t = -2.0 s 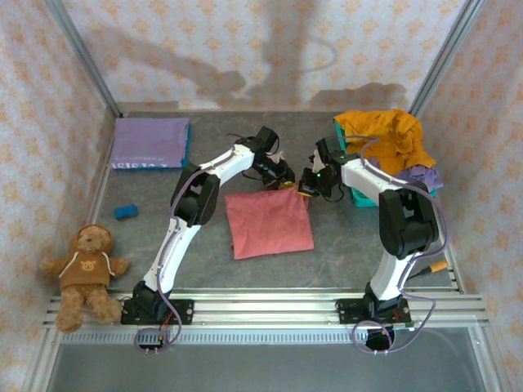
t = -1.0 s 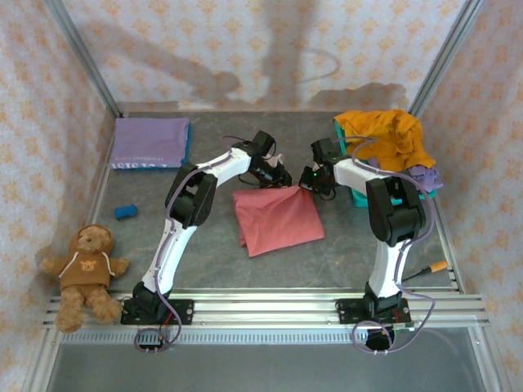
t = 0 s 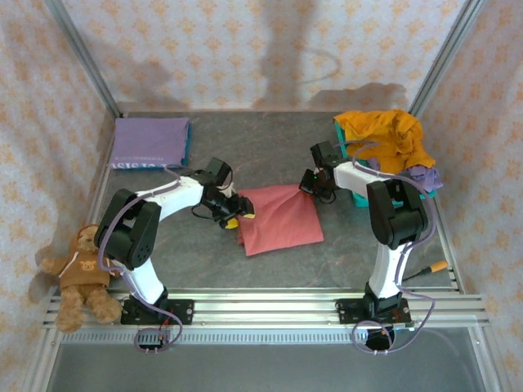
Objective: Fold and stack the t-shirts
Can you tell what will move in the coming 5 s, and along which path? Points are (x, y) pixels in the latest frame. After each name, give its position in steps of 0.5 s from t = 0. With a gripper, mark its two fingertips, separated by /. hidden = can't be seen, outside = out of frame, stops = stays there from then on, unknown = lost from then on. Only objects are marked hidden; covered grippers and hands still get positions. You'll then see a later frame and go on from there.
folded coral-red t-shirt: (279, 219) (279, 219) (279, 218) (280, 218) (282, 217) (283, 218) (278, 221) (272, 225) (271, 226) (271, 226) (264, 215)
robot's left gripper: (239, 224)/(252, 217) (239, 228)/(253, 221) (245, 236)/(253, 231) (250, 229)/(252, 228) (255, 222)/(257, 221) (261, 221)/(261, 221) (245, 245)/(245, 245) (233, 238)/(238, 234) (219, 234)/(234, 227) (230, 233)/(247, 230) (244, 232)/(249, 231)
robot's right gripper: (307, 192)/(307, 192) (307, 193)/(307, 193) (307, 193)/(307, 193) (307, 193)/(307, 193) (307, 193)/(307, 193) (306, 193)/(306, 193) (305, 196)/(305, 196) (304, 203)/(311, 206) (308, 205)/(318, 209) (313, 204)/(323, 209) (315, 202)/(325, 206)

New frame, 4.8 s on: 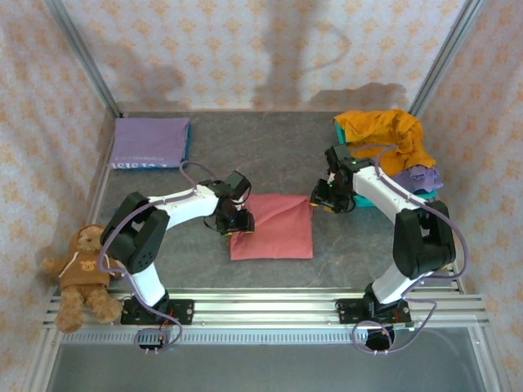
folded coral-red t-shirt: (271, 226) (254, 199) (236, 171) (219, 147) (201, 133) (183, 121) (170, 121) (164, 128) (156, 135) (152, 138) (151, 138)
robot's left gripper: (236, 233)/(250, 231) (242, 225)/(243, 225) (217, 162)/(218, 162) (205, 129)/(205, 129) (190, 116)/(190, 116) (168, 106)/(168, 106) (155, 105)/(156, 105) (144, 112)/(145, 112) (128, 120)/(135, 121) (105, 137)/(126, 139) (108, 119)/(143, 113)
robot's right gripper: (315, 204)/(325, 208) (317, 201)/(327, 205) (315, 197)/(331, 204) (312, 195)/(333, 205) (312, 195)/(333, 205) (311, 192)/(333, 203) (311, 190)/(334, 201) (311, 187)/(335, 197) (313, 188)/(337, 197) (313, 185)/(338, 195) (322, 176)/(351, 184)

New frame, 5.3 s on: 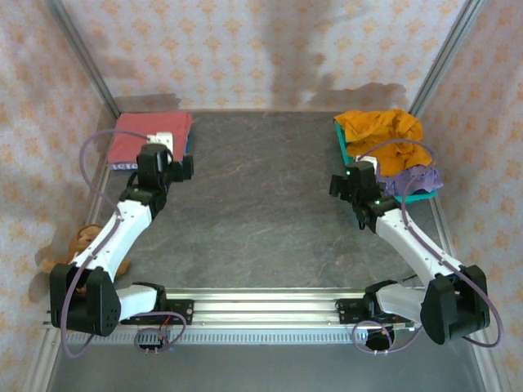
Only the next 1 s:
teal plastic basket: (385, 160) (394, 155) (399, 151)
orange t-shirt: (387, 139) (397, 134) (402, 130)
crumpled lavender t-shirt: (408, 176) (416, 171) (419, 168)
robot's left gripper: (152, 156)/(184, 156) (155, 188)/(184, 187) (150, 182)/(179, 177)
robot's right gripper: (340, 181)/(371, 186) (361, 180)/(391, 189) (366, 167)/(394, 178)

